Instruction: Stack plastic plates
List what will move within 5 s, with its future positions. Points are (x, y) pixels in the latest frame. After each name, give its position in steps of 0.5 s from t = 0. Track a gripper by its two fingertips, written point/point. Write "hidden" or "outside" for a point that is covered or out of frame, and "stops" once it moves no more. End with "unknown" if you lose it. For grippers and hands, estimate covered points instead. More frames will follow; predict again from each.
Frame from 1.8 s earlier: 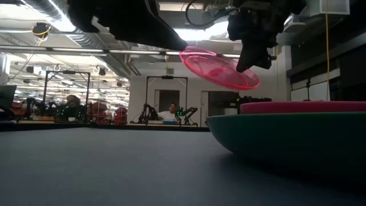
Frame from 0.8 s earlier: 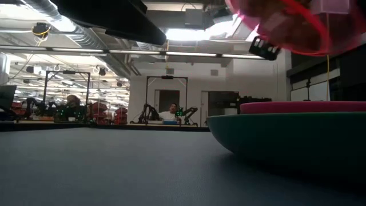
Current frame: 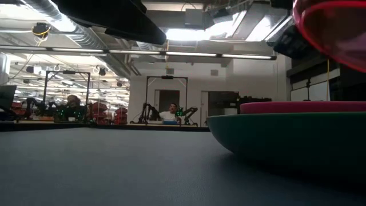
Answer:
translucent pink plate: (339, 31) (340, 54) (330, 79) hidden hidden hidden hidden hidden hidden hidden hidden
robot's left gripper: (165, 40)/(157, 34) (165, 40)/(158, 34) (165, 40)/(157, 34) (165, 40)/(158, 34) (165, 41)/(159, 35) (124, 54)/(118, 45) (3, 97)/outside outside outside outside outside
robot's right gripper: (328, 55)/(328, 55) (336, 82)/(336, 82) (336, 83)/(334, 84) (342, 80)/(330, 87) (342, 80)/(329, 87) (337, 82)/(325, 88) (330, 84)/(319, 90) stops

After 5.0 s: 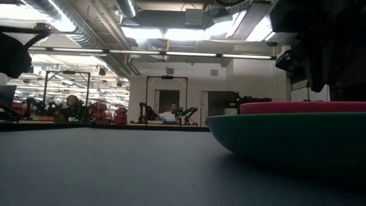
translucent blue plate: hidden hidden (57, 79) (89, 93) (129, 111) (160, 108) (182, 106) (193, 91) (196, 86) (201, 80) (202, 80)
robot's left gripper: outside outside (24, 103)/(24, 103) (84, 107)/(84, 107) (106, 109)/(106, 109) (134, 111)/(134, 111) (152, 103)/(152, 103) (163, 92)/(163, 92) (166, 88)/(166, 88) (170, 82)/(170, 82) (170, 82)/(170, 82)
robot's right gripper: (329, 85)/(318, 90) (329, 85)/(317, 90) (310, 72)/(300, 79) (247, 48)/(242, 53) (216, 46)/(215, 50) (209, 60)/(210, 62) (209, 61)/(210, 63) (209, 62)/(210, 63) (211, 64)/(212, 66) stops

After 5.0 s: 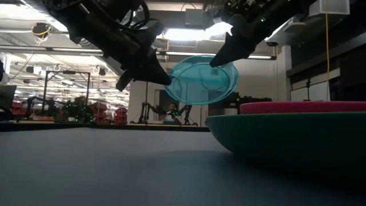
translucent blue plate: (202, 80) (203, 84) (208, 80) (229, 64) (299, 31) (340, 26) (340, 42) (340, 78) (339, 87) (337, 88) (335, 90)
opaque pink plate: (308, 109) (308, 109) (308, 109) (308, 109) (308, 109) (308, 109) (309, 109) (315, 108) stops
robot's left gripper: (170, 82)/(170, 82) (169, 84)/(173, 80) (169, 82)/(172, 75) (163, 75)/(166, 67) (153, 68)/(154, 57) stops
robot's right gripper: (211, 65)/(212, 65) (211, 64)/(211, 64) (211, 63)/(211, 63) (221, 52)/(221, 52) (269, 31)/(269, 31) (326, 29)/(326, 29) (321, 51)/(321, 51) (325, 88)/(325, 88) (327, 87)/(319, 91) (332, 85)/(315, 93) (337, 83)/(311, 94)

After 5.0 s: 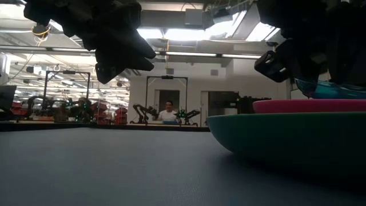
robot's left gripper: (153, 67)/(154, 58) (153, 67)/(154, 58) (157, 64)/(158, 55) (157, 64)/(158, 55) (173, 41)/(174, 31) outside outside outside outside outside (78, 12)/(75, 7)
robot's right gripper: (337, 83)/(311, 94) (337, 83)/(311, 94) (322, 71)/(297, 84) (312, 75)/(290, 87) (284, 48)/(265, 58) outside outside outside outside outside outside

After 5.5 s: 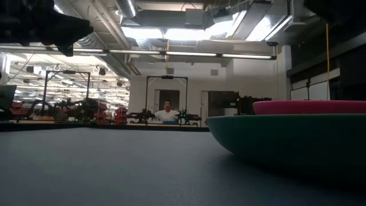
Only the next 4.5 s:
robot's left gripper: (92, 28)/(89, 24) (96, 36)/(93, 32) (97, 50)/(94, 47) stops
robot's right gripper: outside/(305, 1) (300, 34)/(295, 34) (299, 47)/(293, 46) (301, 47)/(294, 45) (301, 47)/(294, 46) (301, 47)/(294, 46) (301, 47)/(294, 46) (302, 46)/(295, 45) (301, 50)/(294, 48) (301, 50)/(294, 48)

